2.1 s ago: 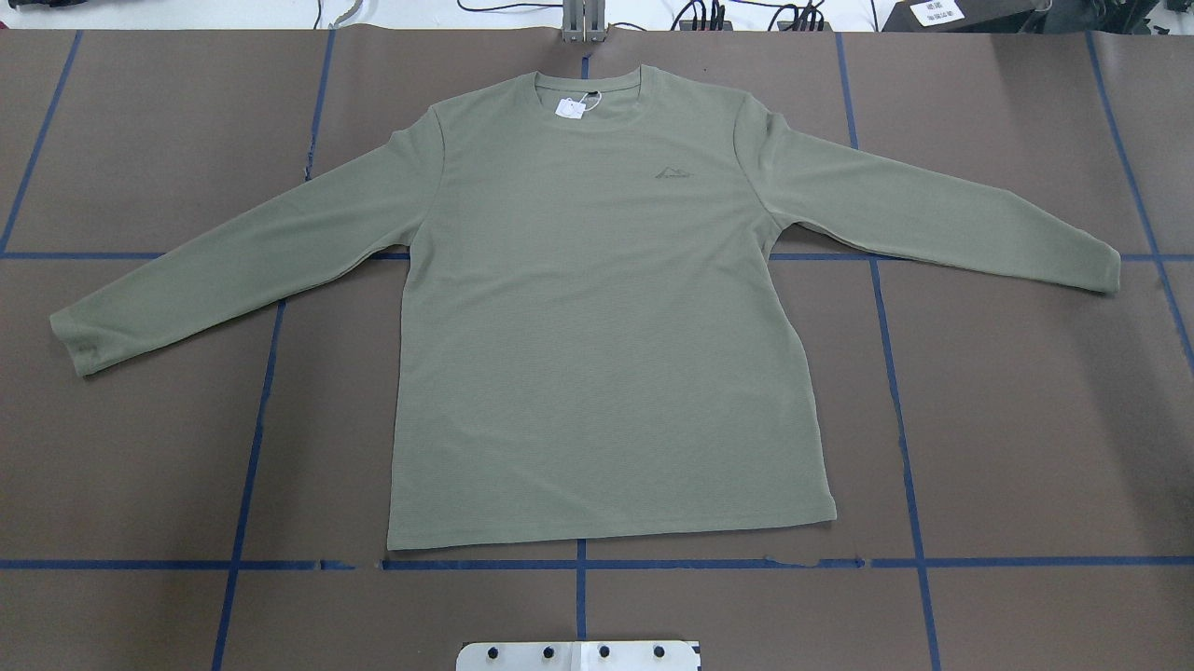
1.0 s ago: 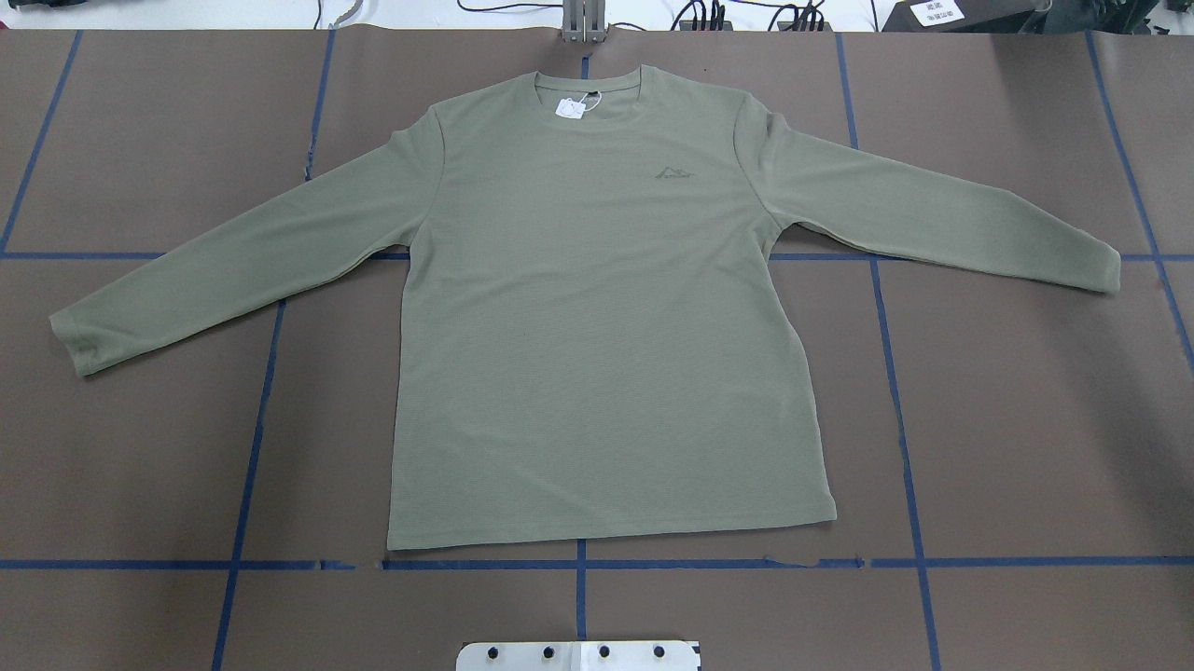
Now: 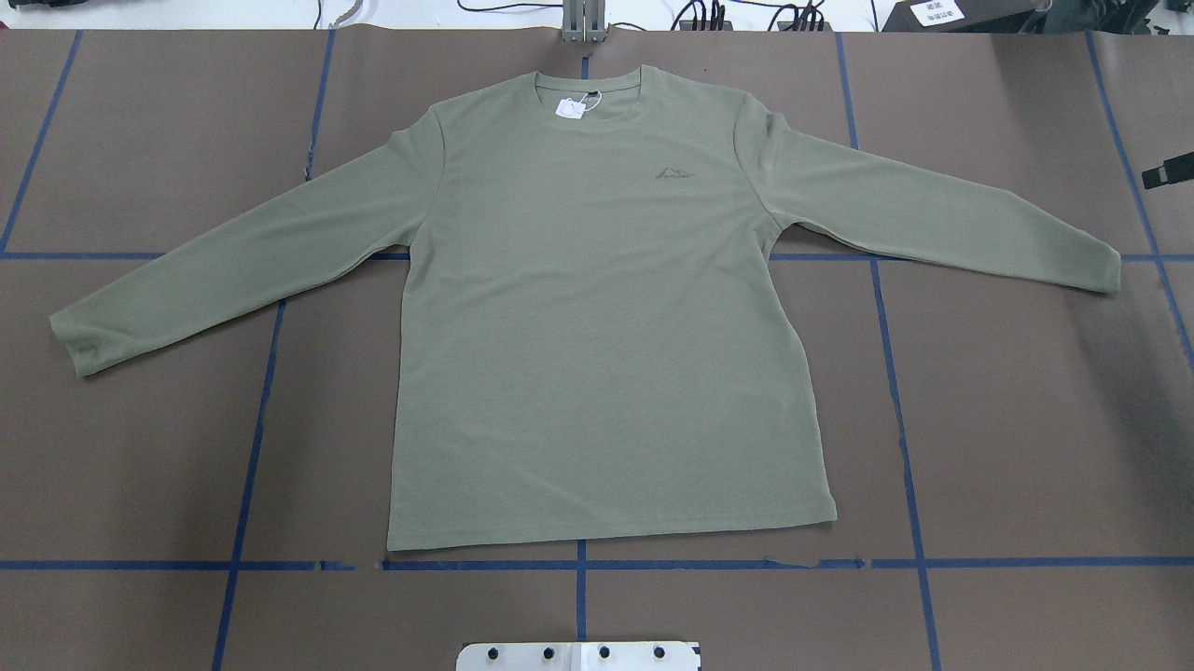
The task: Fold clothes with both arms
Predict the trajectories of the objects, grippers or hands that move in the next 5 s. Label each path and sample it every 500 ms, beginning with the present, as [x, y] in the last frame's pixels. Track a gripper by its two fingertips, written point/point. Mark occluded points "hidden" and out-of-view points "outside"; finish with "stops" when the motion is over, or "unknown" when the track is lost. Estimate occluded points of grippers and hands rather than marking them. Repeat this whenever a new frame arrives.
robot's right gripper: [1146, 180]/outside [1116, 210]/[1156, 202] [1097, 230]/[1132, 222] [1097, 231]/[1126, 225] [1094, 231]/[1124, 225] [1102, 251]/[1131, 246] [1099, 257]/[1122, 253] [1101, 260]/[1117, 258] [1103, 244]/[1104, 244] [1092, 174]/[1093, 174] [923, 108]/[923, 108]

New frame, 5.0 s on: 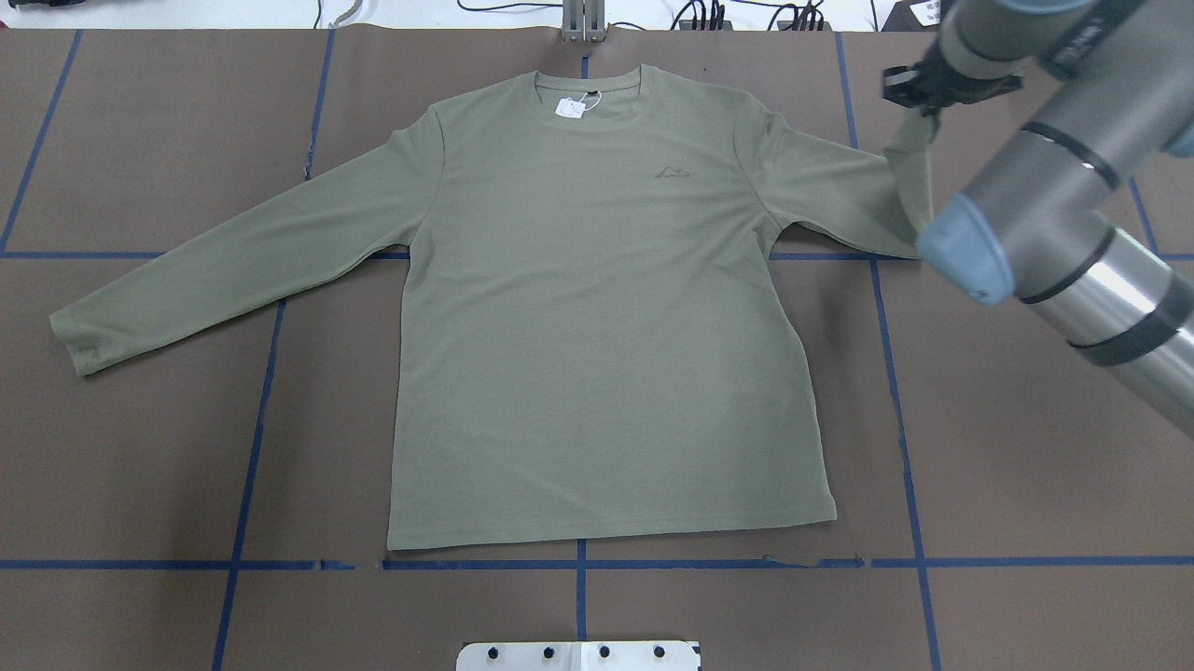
robot's left gripper: outside outside outside outside outside outside outside outside/[31, 340] [24, 322]/[65, 343] [46, 326]/[83, 339] [70, 339]/[94, 346]
robot's right gripper: [915, 107]/[915, 107] [656, 63]/[657, 63] [529, 99]/[529, 99] [475, 143]/[492, 142] [421, 113]/[480, 112] [490, 75]/[565, 77] [681, 71]/[756, 64] [791, 99]/[866, 89] [799, 102]/[874, 91] stops

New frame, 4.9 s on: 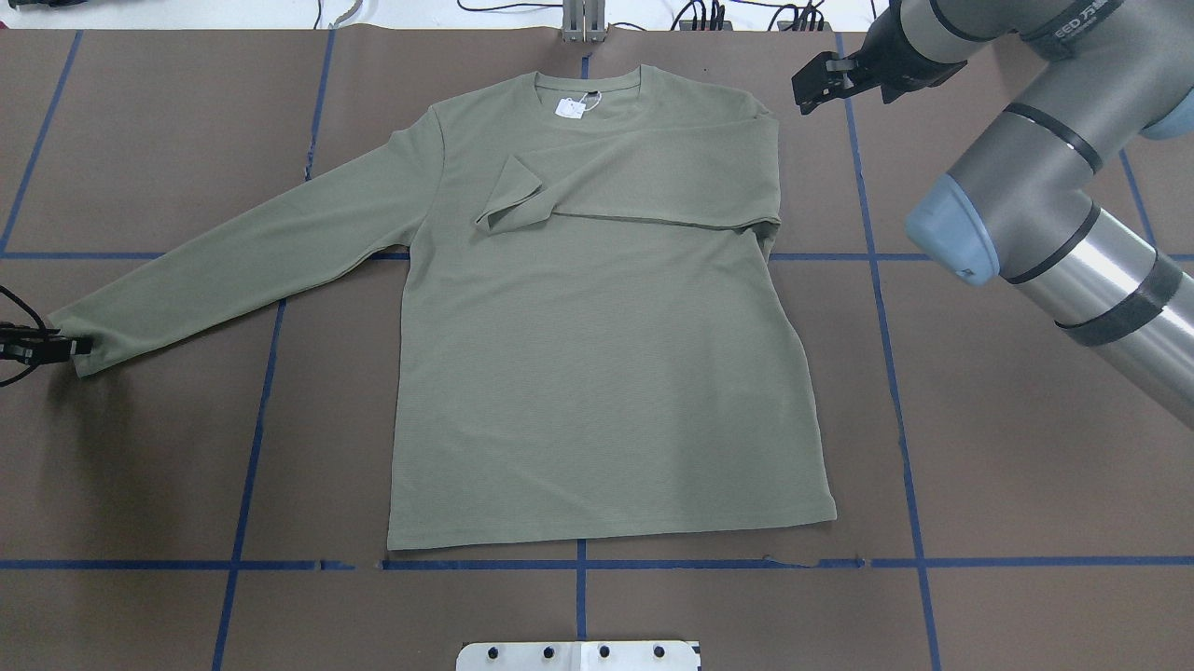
green long-sleeve shirt: [558, 306] [558, 306] [569, 307] [582, 309] [594, 311] stops
robot's left gripper: [65, 337]/[95, 346] [88, 339]/[88, 339] [152, 277]/[153, 277] [305, 148]/[305, 148] [509, 86]/[510, 86] [651, 114]/[652, 114] [715, 135]/[715, 135] [726, 156]/[767, 154] [602, 170]/[675, 177] [411, 248]/[481, 264] [334, 378]/[404, 381]
robot's right gripper: [804, 106]/[879, 95] [804, 106]/[879, 96] [814, 114]/[889, 104] [861, 112]/[935, 100] [972, 113]/[1045, 97] [1012, 125]/[1085, 110] [1020, 134]/[1092, 119] [1014, 130]/[1086, 115] [917, 144]/[988, 137] [794, 261]/[866, 267] [780, 412]/[852, 422]

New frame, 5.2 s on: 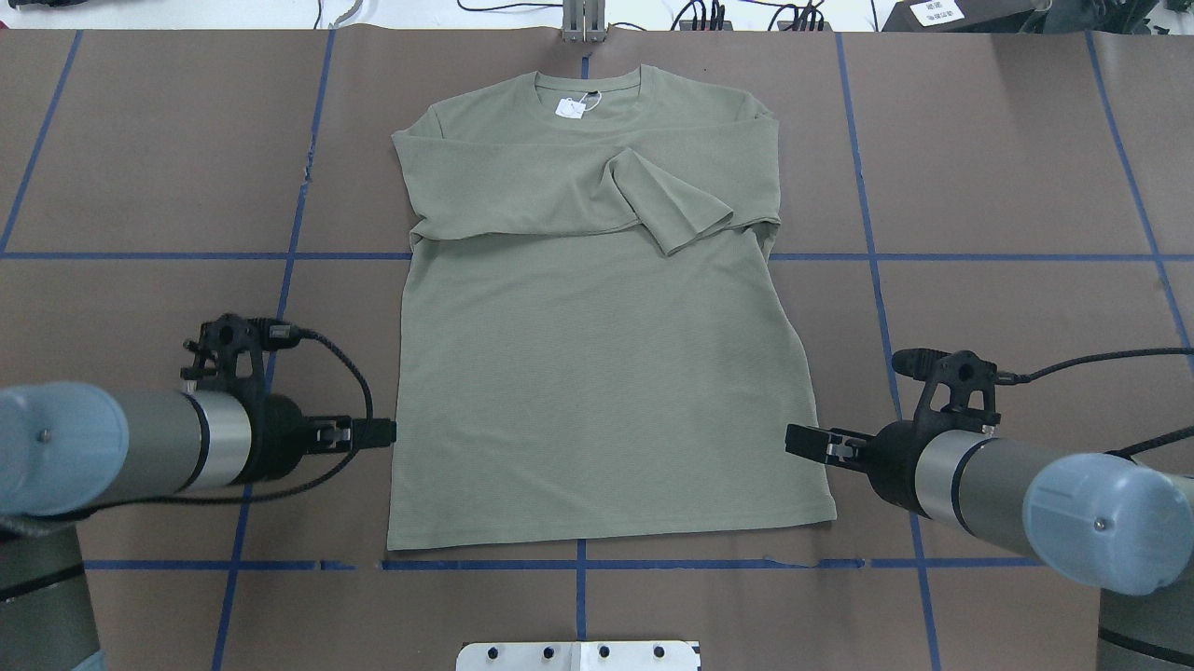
robot's left gripper: [331, 426]/[398, 425] [359, 528]/[398, 521] [390, 547]/[427, 540] [392, 548]/[427, 543] [390, 548]/[422, 543] [397, 547]/[413, 545] [413, 523]/[414, 523] [437, 473]/[438, 472] [435, 451]/[436, 451] stops
robot's right gripper: [788, 431]/[857, 442] [794, 444]/[861, 457] [791, 442]/[860, 455] [791, 442]/[859, 455] [791, 442]/[860, 455] [791, 442]/[860, 455] [792, 439]/[861, 452] [800, 446]/[854, 464] [796, 472]/[849, 492] [798, 484]/[843, 500] [806, 496]/[828, 503]

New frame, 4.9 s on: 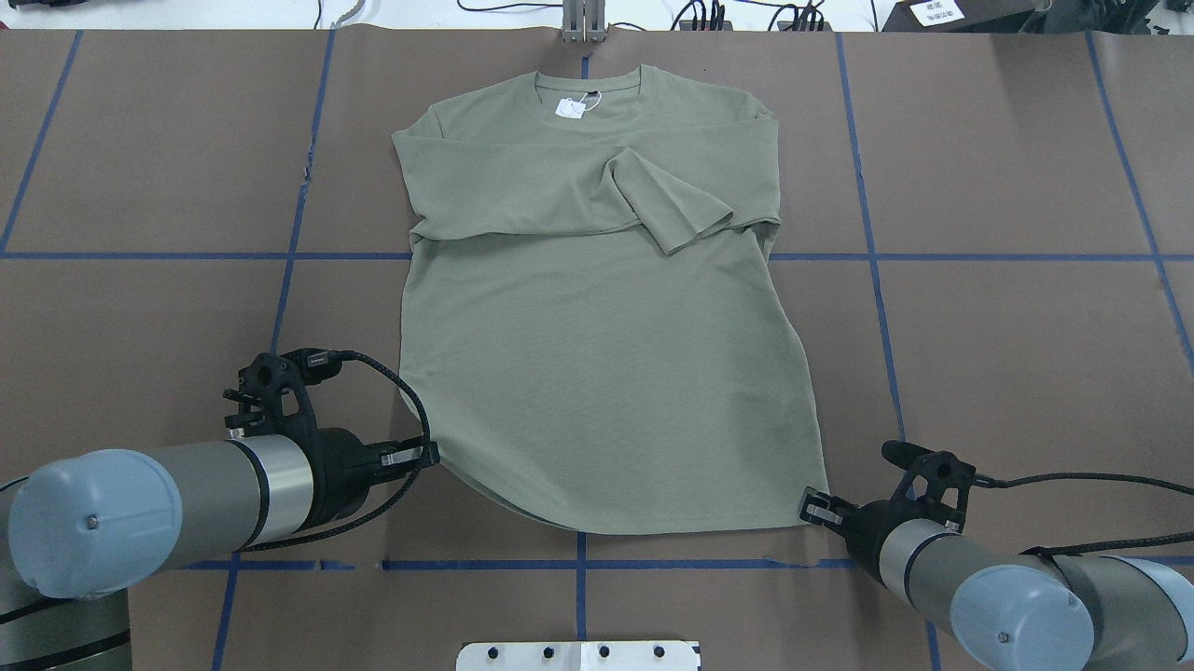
green long-sleeve shirt: [604, 309] [604, 310] [605, 317] [607, 331] [603, 268] [602, 238] stops
robot's left gripper: [434, 450]/[436, 450] [433, 448]/[434, 448] [391, 479]/[393, 479] [386, 438]/[387, 438] [400, 233]/[401, 233] [382, 112]/[383, 112] [399, 135]/[400, 135] [418, 173]/[420, 173] [388, 166]/[424, 172] [356, 230]/[415, 239] [395, 293]/[435, 296]
robot's right gripper: [803, 493]/[833, 503] [809, 497]/[812, 498] [848, 494]/[851, 495] [841, 442]/[844, 443] [783, 247]/[786, 248] [786, 96]/[789, 97] [771, 93]/[773, 94] [751, 127]/[754, 127] [763, 115]/[804, 119] [773, 117]/[841, 120] [772, 117]/[841, 119]

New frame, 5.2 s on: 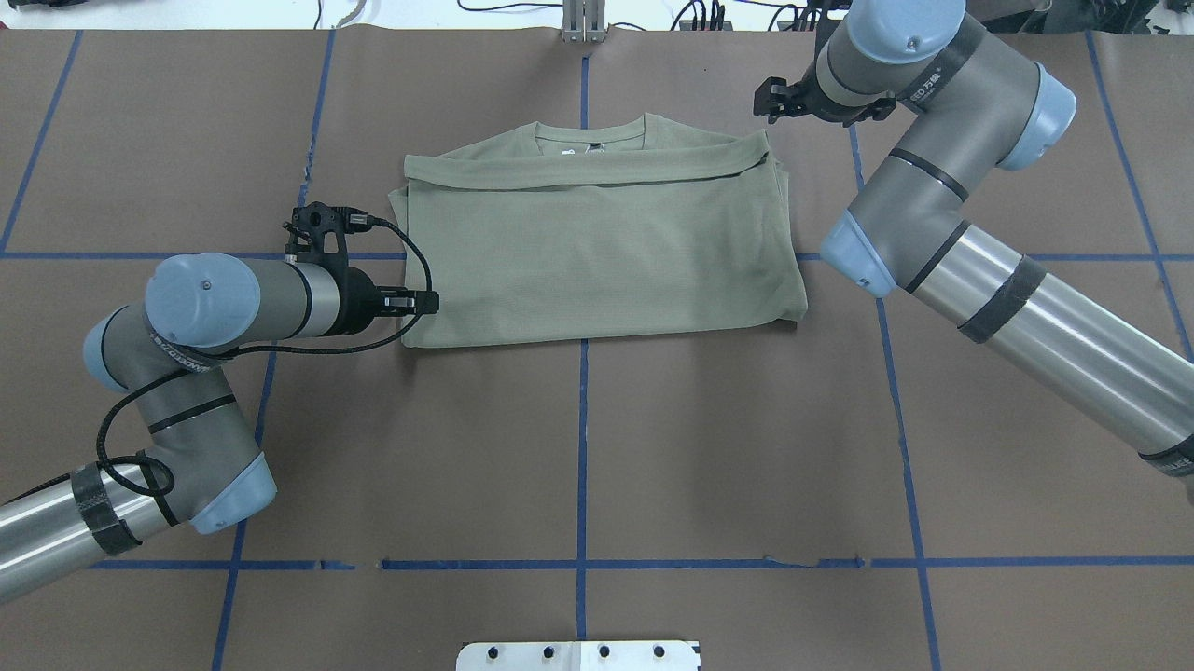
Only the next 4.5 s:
green long-sleeve shirt: [599, 235] [599, 235] [599, 235] [598, 235] [568, 236] [502, 232] [467, 219] [432, 206] stops
robot's left gripper: [399, 299]/[438, 301] [401, 312]/[437, 314] [413, 321]/[428, 322] [424, 330]/[426, 330] [376, 304]/[378, 305] [276, 183]/[277, 184] [258, 95]/[260, 95] [248, 63]/[266, 70] [239, 69]/[301, 90] [239, 81]/[300, 100]
robot's right gripper: [772, 116]/[840, 119] [772, 116]/[841, 119] [773, 117]/[841, 119] [773, 118]/[841, 121] [771, 120]/[839, 122] [768, 119]/[836, 121] [765, 119]/[834, 121] [714, 118]/[782, 123] [590, 122]/[656, 135] [546, 160]/[604, 169]

